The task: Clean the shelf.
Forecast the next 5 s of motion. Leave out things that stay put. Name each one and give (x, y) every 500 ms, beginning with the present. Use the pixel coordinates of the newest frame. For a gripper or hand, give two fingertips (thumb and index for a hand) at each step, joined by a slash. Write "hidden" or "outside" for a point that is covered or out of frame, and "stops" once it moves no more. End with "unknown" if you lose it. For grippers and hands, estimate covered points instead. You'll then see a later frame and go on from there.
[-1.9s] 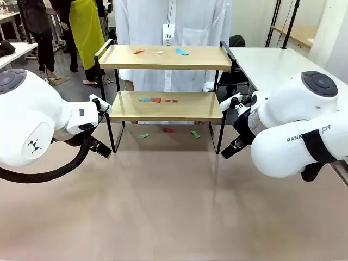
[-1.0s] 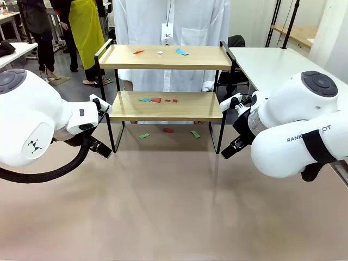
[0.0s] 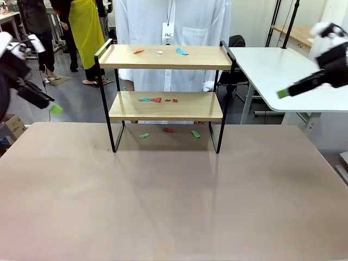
hand on the left: (137, 116)/(135, 123) (138, 116)/(135, 123) (138, 116)/(135, 123) (138, 116)/(135, 123) (138, 116)/(136, 123) (138, 116)/(136, 123) (138, 116)/(136, 123) (138, 116)/(135, 123) (138, 116)/(135, 123) (137, 116)/(135, 123) (103, 106)/(106, 110)
robot's left gripper: (62, 113)/(55, 103) (34, 122)/(35, 110) (34, 123)/(34, 111) (29, 120)/(29, 109) (20, 117)/(24, 105) (13, 109)/(16, 97) (10, 106)/(14, 94) (10, 105)/(14, 93) (6, 96)/(9, 84) stops
robot's right gripper: (293, 87)/(276, 94) (322, 101)/(311, 109) (321, 104)/(311, 112) (326, 102)/(317, 110) (328, 99)/(323, 107) (340, 94)/(338, 101) (339, 89)/(336, 95) stops

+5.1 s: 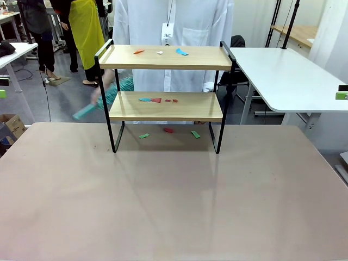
teal microfiber duster: (107, 97) (87, 68) (88, 70) (87, 68) (86, 66) stops
hand on the left: (94, 103)/(99, 107) (75, 71)/(72, 76) (77, 75)/(73, 81) (76, 74)/(71, 79) (75, 72)/(70, 78) stops
robot's left gripper: (5, 95)/(9, 82) (5, 95)/(9, 82) (5, 95)/(9, 82) (5, 95)/(9, 82) (4, 90)/(6, 77) outside outside (38, 54)/(10, 44) (41, 55)/(13, 44) (65, 68)/(37, 57) (74, 84)/(47, 75)

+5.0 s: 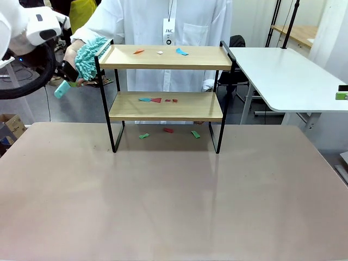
teal microfiber duster: (84, 65) (84, 66) (83, 66) (83, 67) (82, 68) (83, 70) (82, 70) (80, 71) (75, 73) (30, 80) (30, 125)
hand on the left: (72, 72)/(67, 78) (71, 73)/(66, 78) (70, 73)/(66, 79) (70, 74)/(65, 79) (69, 74)/(64, 79) (72, 78)/(70, 83) (108, 102)/(111, 111) (139, 114)/(138, 122) stops
robot's left gripper: (74, 84)/(47, 75) (75, 93)/(55, 86) (68, 93)/(62, 91) (66, 94)/(61, 93) (64, 94)/(60, 94) (65, 95)/(61, 94) (65, 95)/(61, 94) (65, 95)/(61, 94) (49, 94)/(45, 93) outside outside

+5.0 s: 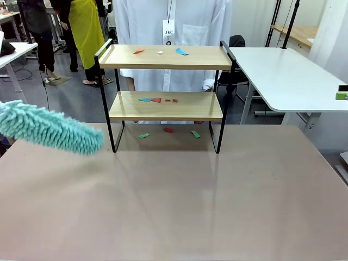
teal microfiber duster: (30, 125) (33, 156) (32, 158) (32, 159) (32, 159) (32, 159) (32, 159) (33, 158) (48, 152) (98, 128) (148, 104)
hand on the left: (138, 114)/(135, 122) (138, 114)/(135, 122) (138, 114)/(135, 122) (138, 114)/(135, 122) (138, 113)/(135, 122) (140, 113)/(138, 121) (145, 113)/(143, 121) (149, 111)/(146, 119) (146, 110)/(143, 118) (143, 111)/(140, 119) (140, 112)/(137, 120)
hand on the right: (196, 116)/(196, 123) (195, 116)/(196, 123) (196, 116)/(196, 123) (194, 105)/(195, 115) (185, 95)/(187, 104) (182, 90)/(184, 99) stops
robot's left gripper: outside outside outside outside outside outside outside outside outside (7, 122)/(10, 118) (91, 131)/(89, 127)

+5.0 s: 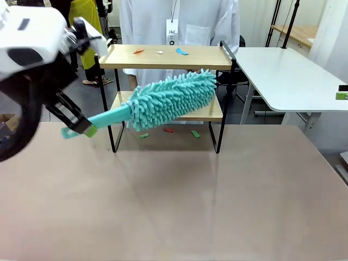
teal microfiber duster: (148, 104) (148, 105) (169, 112) (188, 105) (205, 102) (205, 101) (206, 101) (208, 102) (187, 100) (167, 97) (147, 95)
hand on the right: (183, 90)/(184, 99) outside outside (196, 116)/(196, 123) outside outside outside outside outside outside (195, 116)/(196, 123)
robot's left gripper: (91, 131)/(89, 127) (91, 130)/(89, 127) (130, 144)/(126, 142) (170, 135)/(165, 134) (199, 135)/(195, 135) (204, 131)/(200, 132) (207, 133)/(203, 134) (212, 137)/(207, 138) (203, 136)/(198, 137) (176, 129)/(171, 129) (145, 127)/(141, 128)

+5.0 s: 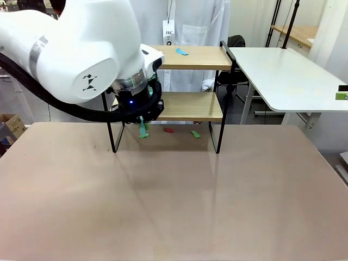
teal microfiber duster: (147, 95) (121, 93) (115, 92) (123, 93) (142, 105) (157, 126) (134, 145) (79, 170) (74, 174) (70, 178) (70, 178)
hand on the right: (195, 116)/(196, 123) (196, 116)/(197, 123) (196, 116)/(197, 123) (196, 116)/(197, 123) (196, 116)/(196, 123) (196, 116)/(196, 123) outside (196, 116)/(196, 123) (196, 116)/(196, 123) (188, 115)/(188, 123) (148, 113)/(147, 123)
robot's left gripper: (145, 127)/(141, 128) (111, 125)/(106, 125) (108, 118)/(103, 117) (111, 120)/(106, 119) (117, 128)/(113, 127) (115, 141)/(113, 139) (67, 153)/(67, 151) outside outside outside outside

